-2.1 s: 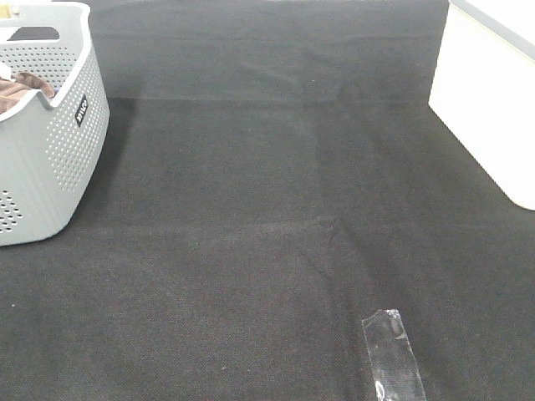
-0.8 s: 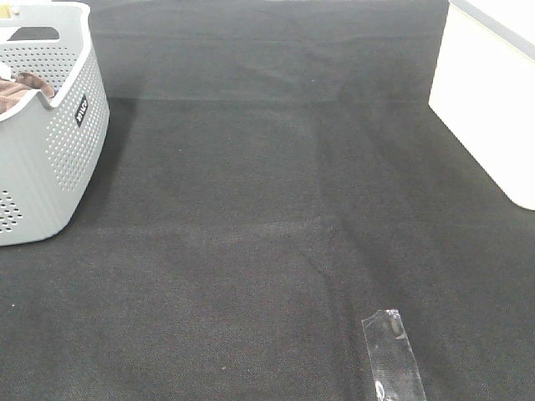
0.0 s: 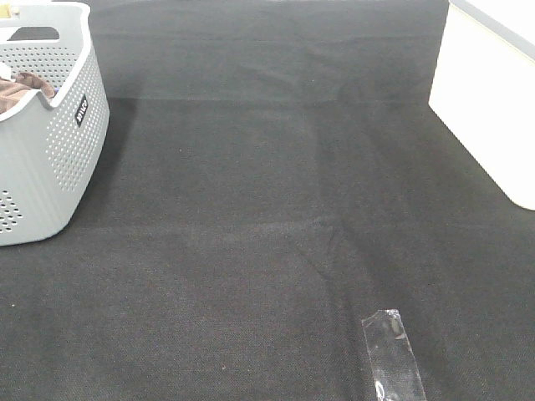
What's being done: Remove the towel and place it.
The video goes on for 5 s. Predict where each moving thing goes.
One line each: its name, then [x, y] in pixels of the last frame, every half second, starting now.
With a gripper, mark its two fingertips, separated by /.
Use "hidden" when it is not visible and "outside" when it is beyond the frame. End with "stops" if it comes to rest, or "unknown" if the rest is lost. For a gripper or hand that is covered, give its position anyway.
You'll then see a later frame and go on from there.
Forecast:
brown towel: [17, 90] [17, 90] [17, 90] [17, 90] [17, 90] [17, 90] [17, 89] [16, 81] [31, 71] [57, 59] [100, 65]

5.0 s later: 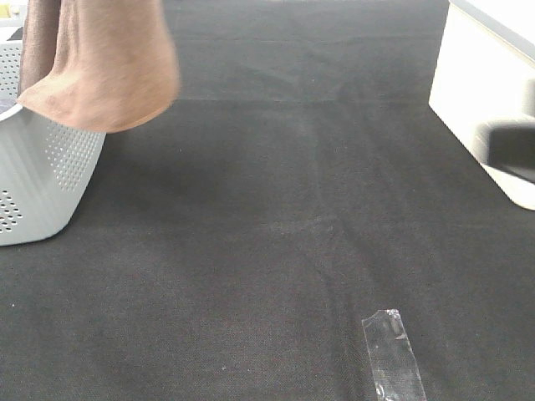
brown towel: [100, 65] [112, 74] [112, 75] [110, 74] [115, 74] [122, 72] [140, 50] [214, 61] [260, 83] [252, 86] [247, 80]
right gripper: [481, 142]/[525, 97] [333, 90]/[364, 52] [192, 72]/[217, 36] [120, 118]/[151, 79] [152, 104]/[162, 91] [176, 83]/[180, 79] outside outside outside outside outside

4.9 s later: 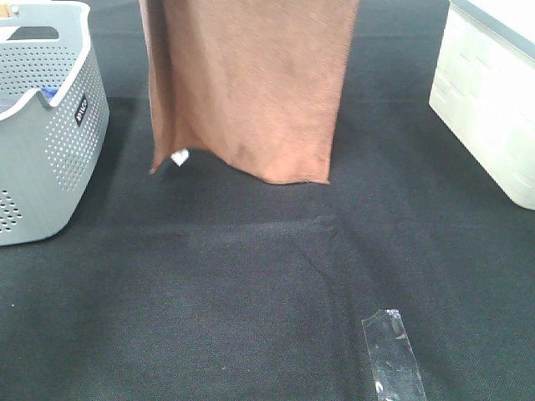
brown towel: [249, 82] [243, 75] [237, 68] [252, 68] [269, 63] [265, 62] [276, 62] [293, 60] [306, 60] [280, 90] [280, 192]
left gripper: outside outside outside outside outside outside outside outside outside [65, 25]/[60, 27] [5, 205]/[3, 211]

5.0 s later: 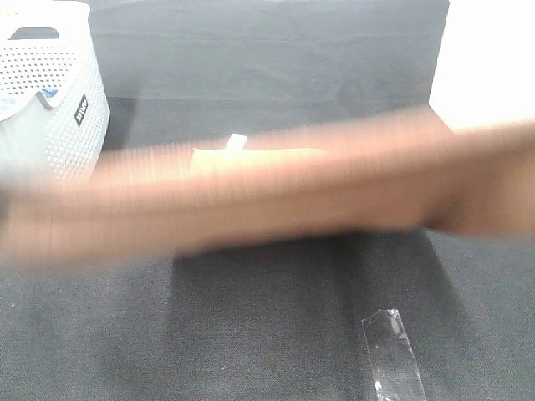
brown towel: [280, 192] [286, 283] [286, 294] [289, 292] stops
left gripper: [5, 205]/[3, 211] [17, 364]/[12, 371] outside outside outside outside outside [140, 388]/[60, 368] [171, 201]/[103, 190] [188, 154]/[131, 149] [202, 163]/[151, 160]
right gripper: outside outside outside outside outside outside outside [475, 327]/[533, 343] [488, 214]/[533, 229] [455, 167]/[506, 182] [421, 167]/[470, 177]

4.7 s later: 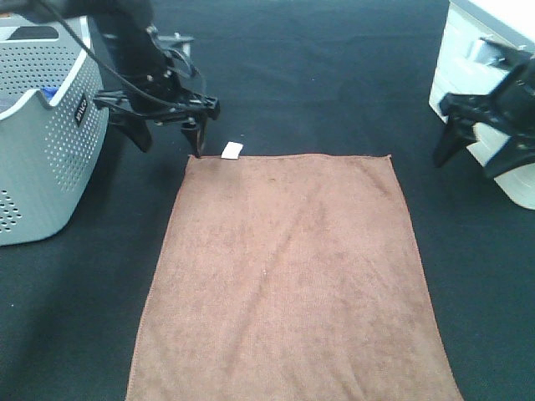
brown towel: [292, 290] [292, 290] [292, 290] [292, 290] [292, 290] [292, 290] [291, 286] [291, 266] [292, 255] [292, 258] [293, 264]
left gripper: [198, 156]/[146, 152] [206, 169]/[156, 166] [214, 180]/[166, 179] [217, 181]/[186, 181] [208, 182]/[204, 181] [208, 177]/[204, 177] [204, 163]/[200, 162] [199, 127]/[195, 125] [206, 94]/[202, 92] [213, 87]/[208, 86] [216, 104]/[212, 103]
right gripper: [436, 165]/[488, 177] [407, 168]/[454, 176] [377, 169]/[420, 174] [365, 168]/[392, 168] [370, 169]/[374, 168] [370, 166]/[374, 165] [364, 148]/[368, 147] [368, 102]/[372, 101] [365, 74]/[369, 74] [364, 81]/[368, 81] [360, 97]/[365, 97]

